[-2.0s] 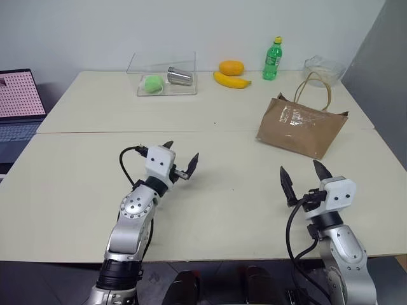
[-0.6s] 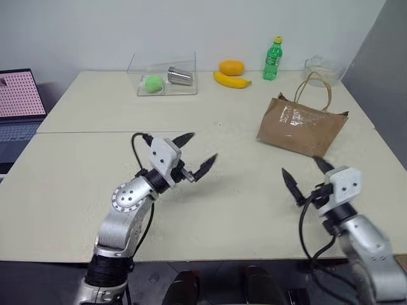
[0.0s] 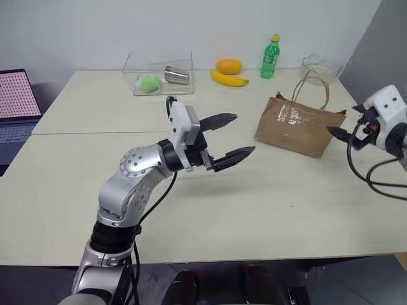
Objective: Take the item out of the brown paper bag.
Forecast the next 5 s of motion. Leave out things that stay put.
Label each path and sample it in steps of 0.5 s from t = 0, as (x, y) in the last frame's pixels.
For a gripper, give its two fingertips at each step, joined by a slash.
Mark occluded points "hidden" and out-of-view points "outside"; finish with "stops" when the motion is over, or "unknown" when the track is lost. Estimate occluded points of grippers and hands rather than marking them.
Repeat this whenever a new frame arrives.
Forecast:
brown paper bag: (301, 125) (301, 125) (295, 122) (287, 121) (282, 121) (281, 122) (281, 121) (280, 119) (272, 118) (257, 119) (231, 115)
left gripper: (238, 116)/(256, 147) (240, 115)/(258, 146) (238, 121)/(254, 153) (218, 133)/(234, 161) (217, 134)/(234, 161) (221, 134)/(238, 161) (222, 133)/(240, 161) (222, 135)/(239, 163) (214, 142)/(232, 168) (206, 141)/(226, 166) (197, 144)/(218, 166)
right gripper: (327, 128)/(352, 107) (319, 124)/(338, 107) (320, 120)/(329, 113) (310, 114)/(315, 111) (303, 115)/(308, 109) (303, 122)/(310, 112) (300, 120)/(305, 113) (295, 117)/(299, 114) (287, 113)/(291, 111) (272, 114)/(275, 112) (249, 109)/(252, 107)

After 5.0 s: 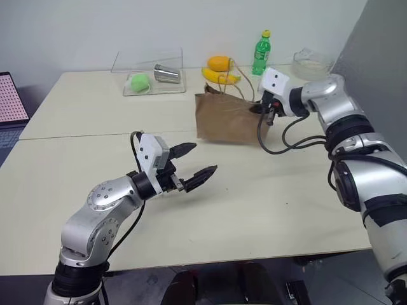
brown paper bag: (231, 115) (211, 123) (216, 122) (221, 121) (225, 121) (230, 122) (230, 122) (230, 122) (229, 123) (226, 128) (224, 138)
left gripper: (197, 144)/(218, 166) (172, 145)/(196, 161) (172, 141)/(197, 158) (171, 138)/(199, 155) (175, 135)/(202, 151) (187, 124)/(188, 126) (189, 114)/(191, 116) (198, 81)/(199, 83) (205, 87)/(207, 90) (210, 108)/(211, 110) (201, 134)/(201, 136)
right gripper: (249, 109)/(252, 107) (229, 115)/(232, 112) (236, 113)/(240, 104) (242, 112)/(248, 96) (262, 116)/(269, 93) (237, 156)/(258, 143) (252, 150)/(274, 138) (247, 145)/(270, 132) (246, 145)/(270, 132) (248, 152)/(271, 139) (247, 160)/(268, 146)

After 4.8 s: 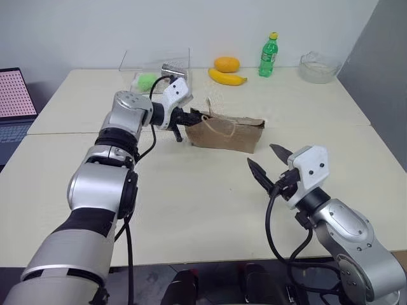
brown paper bag: (225, 132) (224, 147) (227, 161) (227, 161) (228, 158) (228, 153) (228, 150) (228, 149) stops
left gripper: (207, 116)/(207, 118) (193, 161)/(192, 163) (179, 178)/(177, 184) (207, 182)/(200, 201) (229, 179)/(226, 186) (241, 161)/(241, 164) (243, 147)/(242, 149) (243, 134)/(242, 136) (243, 115)/(242, 118) (240, 91)/(240, 94) (242, 91)/(242, 94)
right gripper: (247, 158)/(270, 144) (245, 163)/(266, 149) (241, 187)/(258, 168) (238, 208)/(254, 189) (236, 219)/(250, 198) (220, 218)/(230, 195) (211, 207)/(215, 195) (215, 205)/(217, 202) (222, 212)/(223, 209) (226, 210)/(229, 200) (230, 199)/(238, 177)

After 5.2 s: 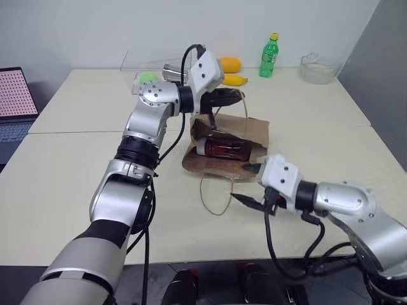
brown paper bag: (226, 147) (228, 144) (228, 147) (226, 144) (223, 140) (221, 135) (224, 135) (219, 133) (220, 130) (221, 125) (222, 123)
red bottle with white cap: (225, 148) (224, 148) (224, 151) (223, 150) (218, 154) (201, 137) (316, 91) (314, 156) (315, 162) (315, 166) (315, 166)
left gripper: (244, 93)/(244, 96) (244, 90)/(244, 93) (245, 89)/(245, 92) (241, 89)/(241, 91) (231, 91)/(231, 95) (231, 90)/(231, 93) (231, 89)/(231, 92) (233, 88)/(233, 90) (226, 79)/(230, 86) (214, 69)/(225, 83) (187, 95)/(203, 111)
right gripper: (231, 193)/(242, 166) (214, 164)/(209, 133) (215, 167)/(212, 132) (215, 161)/(214, 135) (213, 165)/(212, 141) (199, 154)/(208, 126) (306, 107)/(324, 87) (310, 165)/(319, 146) (275, 164)/(295, 144) (245, 159)/(273, 139) (249, 156)/(278, 135)

